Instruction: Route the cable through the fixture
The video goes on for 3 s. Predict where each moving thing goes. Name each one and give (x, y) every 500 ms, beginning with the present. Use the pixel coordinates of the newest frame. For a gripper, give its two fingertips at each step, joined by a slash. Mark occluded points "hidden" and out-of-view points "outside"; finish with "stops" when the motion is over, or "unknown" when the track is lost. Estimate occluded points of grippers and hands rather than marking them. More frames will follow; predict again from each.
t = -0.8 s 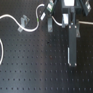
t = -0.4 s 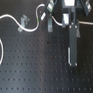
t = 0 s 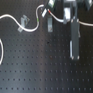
white cable: (38, 21) (38, 20) (39, 19) (38, 19) (38, 19) (39, 19) (39, 19)
robot gripper: (65, 24)/(65, 22) (69, 16)/(69, 14) (71, 14)/(71, 12) (67, 15)/(67, 13) (67, 15)/(66, 14) (70, 16)/(70, 14) (70, 19)/(69, 17)

